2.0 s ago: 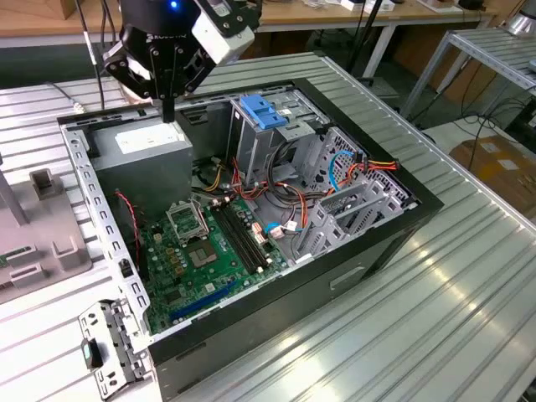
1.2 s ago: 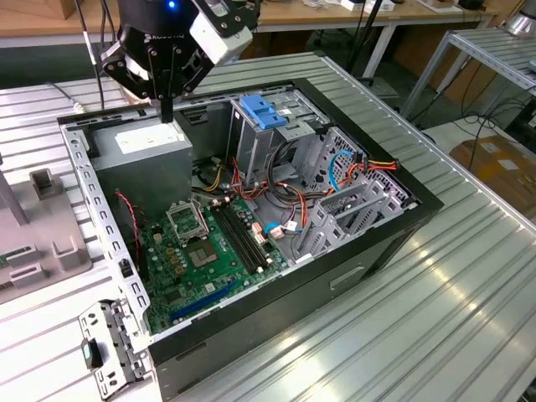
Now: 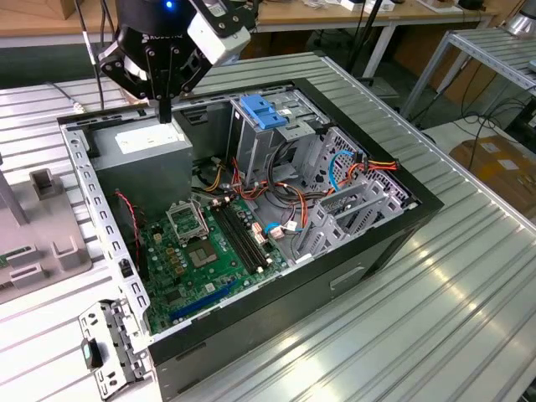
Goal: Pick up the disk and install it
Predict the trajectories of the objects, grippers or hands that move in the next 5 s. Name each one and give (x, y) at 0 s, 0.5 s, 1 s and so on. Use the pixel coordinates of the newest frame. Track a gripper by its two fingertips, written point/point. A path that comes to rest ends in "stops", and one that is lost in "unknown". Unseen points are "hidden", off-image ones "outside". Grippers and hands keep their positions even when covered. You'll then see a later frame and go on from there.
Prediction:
gripper: (165, 119)/(165, 119) (164, 120)/(164, 120) (163, 120)/(162, 120) (162, 120)/(161, 120) (161, 120)/(160, 120) (160, 120)/(160, 120) (159, 121)/(159, 121) (158, 121)/(158, 121) (156, 121)/(155, 121) (153, 122)/(152, 122) (150, 122)/(150, 123)

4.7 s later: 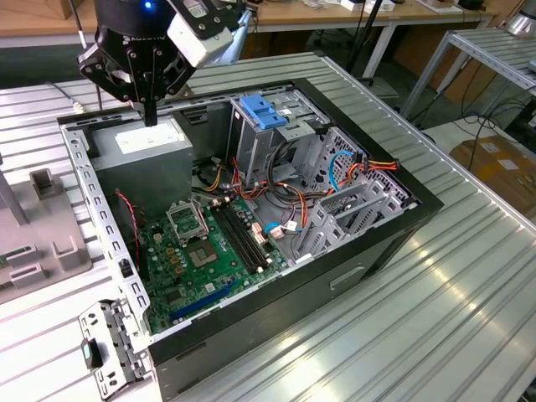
gripper: (152, 122)/(151, 122) (150, 123)/(149, 123) (148, 123)/(147, 123) (147, 123)/(146, 123) (145, 124)/(144, 124) (142, 124)/(141, 124) (140, 125)/(139, 125) (138, 125)/(137, 125) (135, 126)/(134, 126) (132, 126)/(131, 126) (128, 127)/(127, 127)

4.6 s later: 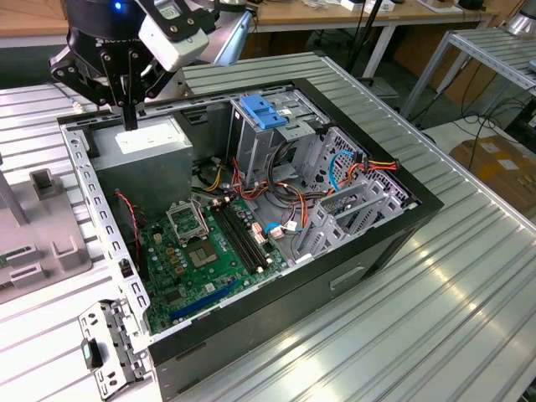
gripper: (131, 126)/(130, 127) (128, 127)/(127, 127) (125, 128)/(124, 128) (123, 128)/(122, 128) (120, 129)/(119, 129) (117, 129)/(117, 129) (114, 130)/(114, 130) (111, 131)/(110, 131) (107, 131)/(106, 132) (103, 132)/(102, 132) (100, 133)/(99, 133)

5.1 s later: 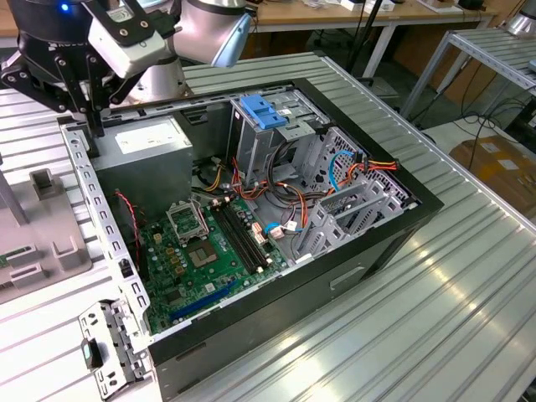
gripper: (99, 133)/(98, 133) (95, 134)/(94, 134) (89, 135)/(88, 135) (85, 136)/(84, 136) (80, 137)/(79, 138) (75, 139)/(74, 139) (70, 140)/(69, 140) (65, 141)/(64, 141) (60, 142)/(59, 142) (55, 143)/(54, 143) (52, 144)/(51, 144)

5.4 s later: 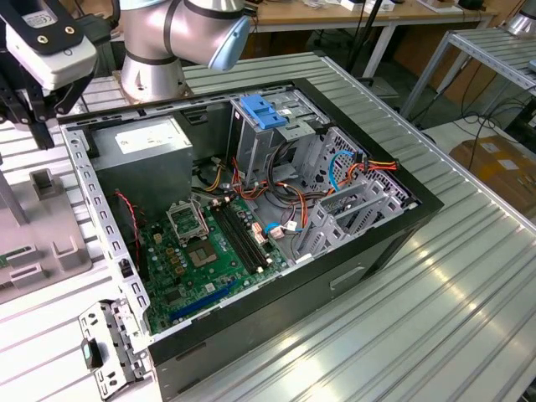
gripper: (47, 145)/(46, 145) (43, 146)/(42, 146) (37, 147)/(36, 147) (31, 149)/(30, 149) (28, 150)/(26, 150) (23, 151)/(22, 151) (18, 152)/(16, 152) (10, 154)/(9, 154) (1, 156)/(0, 157) outside outside

